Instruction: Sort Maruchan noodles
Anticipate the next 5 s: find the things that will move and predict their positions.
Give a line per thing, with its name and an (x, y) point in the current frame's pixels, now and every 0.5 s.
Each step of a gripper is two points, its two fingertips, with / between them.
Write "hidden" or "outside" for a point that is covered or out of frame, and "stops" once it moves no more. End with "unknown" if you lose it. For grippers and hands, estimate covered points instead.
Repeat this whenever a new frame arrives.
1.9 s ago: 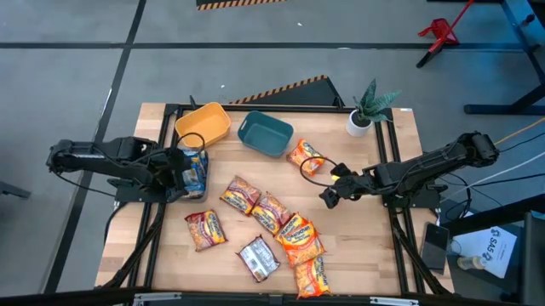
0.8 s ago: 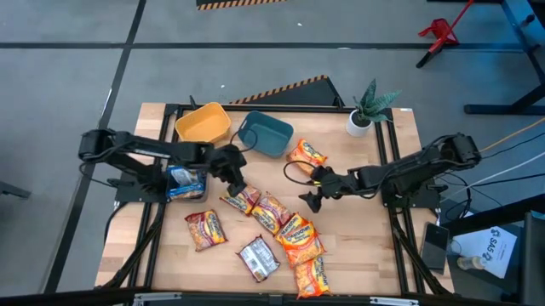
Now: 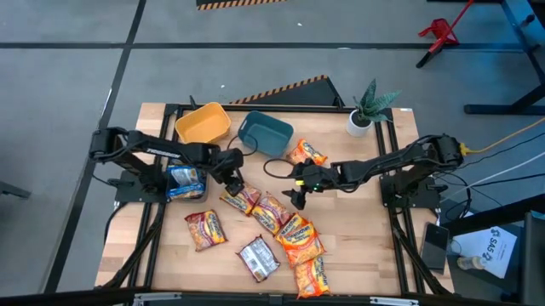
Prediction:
dark red and yellow ramen packet: (240, 196) (254, 198) (260, 198) (261, 199) (268, 203) (274, 205) (273, 205) (274, 203) (275, 202) (276, 199) (278, 193)
dark red and yellow ramen packet: (272, 213) (282, 217) (287, 218) (288, 218) (294, 222) (300, 224) stops
orange Maruchan ramen packet: (295, 233) (303, 237) (307, 239) (307, 239) (313, 242) (317, 245) stops
orange Maruchan ramen packet: (302, 245) (308, 248) (311, 250) (312, 250) (317, 255) (321, 258) stops
orange Maruchan ramen packet: (312, 277) (314, 281) (315, 284) (315, 285) (317, 289) stops
robot's left gripper: (233, 182)/(239, 189) (251, 188)/(257, 192) (254, 187)/(260, 189) (247, 189)/(254, 194) (255, 200)/(260, 204) (263, 195)/(268, 199) (262, 197)/(267, 200) (263, 195)/(268, 198) (263, 195)/(268, 198) (266, 193)/(271, 195) (271, 184)/(275, 185)
robot's right gripper: (282, 192)/(288, 178) (282, 195)/(288, 180) (282, 193)/(288, 179) (279, 200)/(285, 185) (278, 202)/(282, 187) (287, 206)/(291, 191) (289, 209)/(293, 193) (286, 210)/(290, 195) (287, 205)/(289, 200) (286, 199)/(286, 199) (278, 185)/(278, 185)

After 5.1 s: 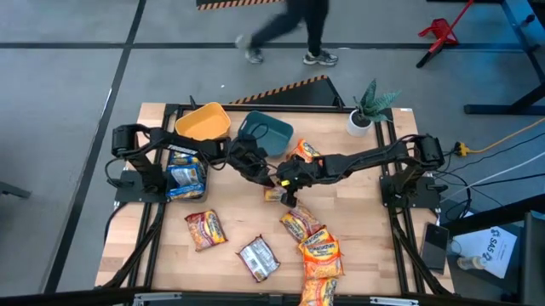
dark red and yellow ramen packet: (278, 191) (279, 193) (279, 192) (279, 192) (280, 191) (282, 190) (282, 187) (282, 184) (277, 171) (272, 154) (267, 137)
robot's left gripper: (271, 185)/(275, 186) (262, 196)/(267, 198) (265, 193)/(270, 196) (262, 201)/(268, 203) (259, 209)/(267, 209) (269, 201)/(276, 200) (269, 188)/(276, 187) (272, 188)/(277, 188) (279, 188)/(279, 188) (278, 171)/(278, 171) (267, 141)/(267, 141)
robot's right gripper: (278, 185)/(278, 185) (291, 190)/(292, 186) (288, 194)/(294, 180) (288, 194)/(295, 182) (286, 194)/(293, 182) (286, 194)/(293, 182) (285, 194)/(292, 183) (286, 196)/(293, 185) (294, 193)/(300, 181) (303, 180)/(308, 167) (302, 176)/(308, 163)

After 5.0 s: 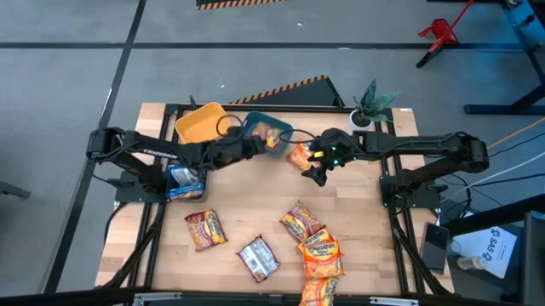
dark red and yellow ramen packet: (267, 137) (244, 113) (212, 115) (204, 119) (195, 126) (187, 131) (184, 134) stops
robot's left gripper: (267, 141)/(267, 141) (243, 117)/(243, 117) (216, 119)/(216, 119) (207, 125)/(207, 125) (197, 134)/(197, 134) (189, 135)/(189, 135) (181, 132)/(181, 132) (182, 135)/(182, 135) (184, 136)/(184, 136) (181, 136)/(186, 136) (184, 130)/(190, 130)

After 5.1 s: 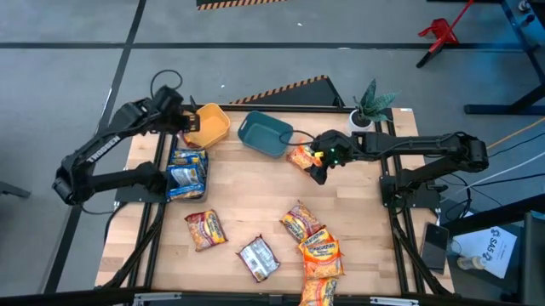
dark red and yellow ramen packet: (301, 223) (301, 223) (301, 224) (300, 223) (298, 223) (297, 223) (291, 221) (286, 218) stops
robot's left gripper: (186, 127)/(192, 126) (217, 135)/(221, 135) (233, 149)/(235, 150) (234, 154)/(236, 156) (242, 163)/(245, 165) (261, 183)/(264, 186) (264, 188)/(267, 191) (260, 192)/(263, 195) (252, 205)/(259, 207) (259, 216)/(266, 217) (262, 214)/(269, 215)
robot's right gripper: (305, 170)/(312, 157) (310, 202)/(315, 187) (299, 217)/(308, 204) (287, 204)/(293, 198) (288, 203)/(291, 198) (313, 225)/(314, 223) (302, 213)/(302, 213) (297, 205)/(298, 205) (294, 219)/(306, 212) (287, 222)/(299, 217) (286, 218)/(299, 214)

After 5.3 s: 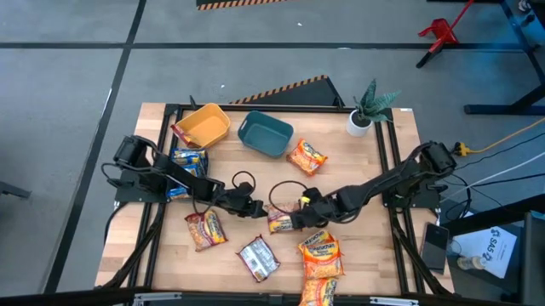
dark red and yellow ramen packet: (284, 218) (280, 217) (277, 219) (274, 221) (273, 221) (272, 221) (272, 221) (275, 218) (281, 198) (265, 157) (235, 123)
robot's left gripper: (260, 214)/(268, 215) (264, 215)/(271, 216) (262, 221)/(268, 223) (257, 217)/(265, 219) (259, 217)/(266, 218) (267, 217)/(272, 217) (268, 217)/(274, 217) (270, 215)/(273, 214) (277, 198)/(279, 196) (258, 152)/(261, 149) (226, 126)/(228, 123)
robot's right gripper: (293, 221)/(307, 217) (284, 224)/(298, 220) (279, 222)/(292, 219) (278, 223)/(291, 220) (273, 227)/(285, 224) (272, 227)/(283, 223) (271, 228)/(282, 224) (274, 232)/(285, 226) (300, 224)/(309, 214) (308, 207)/(319, 197) (313, 201)/(325, 189)

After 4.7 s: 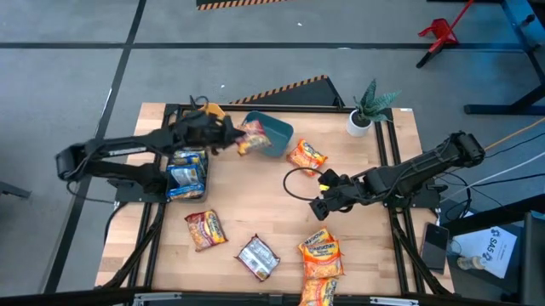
dark red and yellow ramen packet: (252, 138) (223, 113) (191, 125) (187, 129) stops
robot's left gripper: (244, 137)/(246, 133) (215, 114)/(218, 110) (186, 122)/(191, 118) (185, 123)/(190, 120) (184, 127)/(189, 124) (185, 129)/(191, 126) (185, 130)/(191, 127) (182, 128)/(190, 126) (181, 126)/(190, 123) (197, 129)/(203, 129) (193, 154)/(198, 156)
robot's right gripper: (310, 205)/(321, 194) (315, 197)/(326, 185) (315, 195)/(326, 182) (315, 195)/(325, 182) (315, 195)/(325, 182) (314, 194)/(325, 181) (316, 194)/(327, 181) (316, 194)/(327, 181) (316, 194)/(327, 181) (295, 206)/(302, 191) (273, 241)/(275, 222)

